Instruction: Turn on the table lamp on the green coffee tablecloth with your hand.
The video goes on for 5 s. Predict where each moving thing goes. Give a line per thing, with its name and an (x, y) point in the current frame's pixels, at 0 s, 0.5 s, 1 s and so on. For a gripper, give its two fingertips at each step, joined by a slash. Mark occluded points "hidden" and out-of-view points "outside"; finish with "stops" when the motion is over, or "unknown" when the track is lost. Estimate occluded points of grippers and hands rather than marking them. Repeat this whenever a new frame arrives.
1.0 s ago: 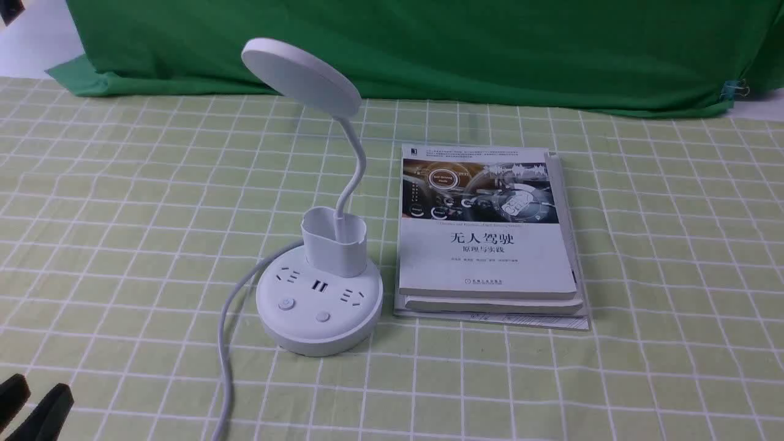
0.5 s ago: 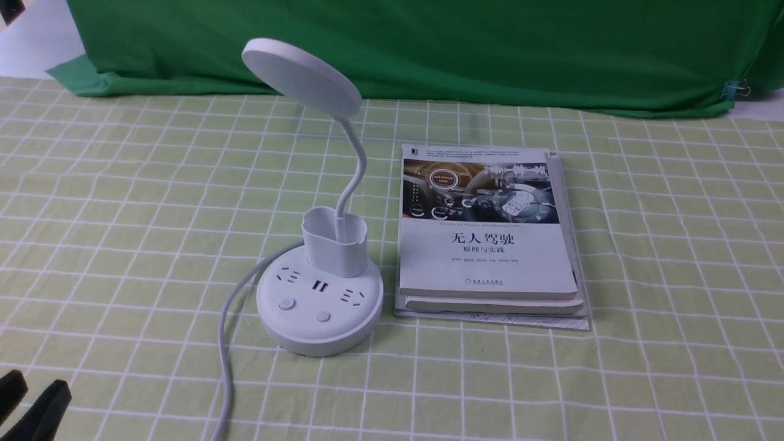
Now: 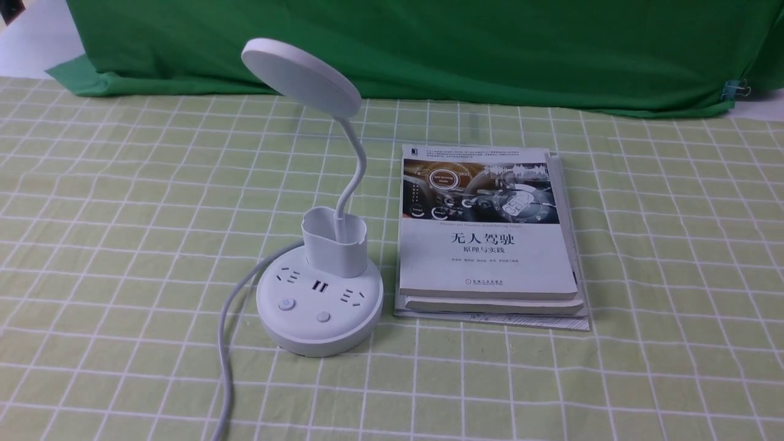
black robot gripper: outside outside (211, 218)/(211, 228) (319, 246)/(318, 255) (368, 271)/(365, 281) (375, 283)/(371, 293) (376, 293)/(372, 301) (375, 295)/(372, 304) (373, 292)/(370, 301) (375, 289)/(371, 299) (372, 275)/(369, 284)

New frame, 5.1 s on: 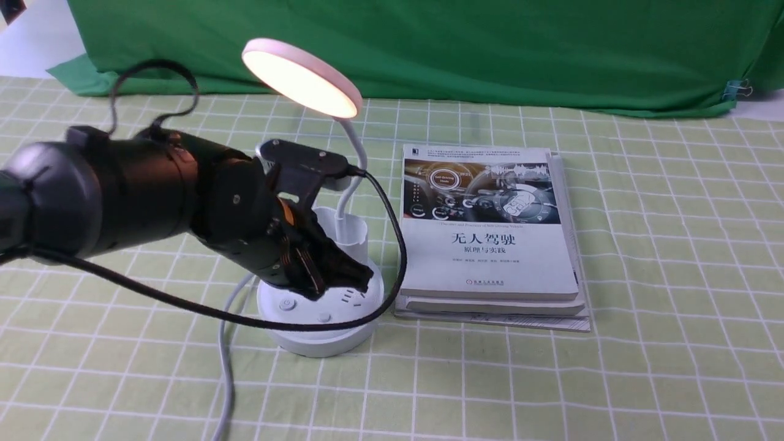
black robot gripper: (371, 272)/(368, 281) (172, 330)/(175, 338) (128, 337)/(136, 345) (85, 344)/(97, 351) (31, 358)/(41, 365) (6, 374)/(18, 379) stops

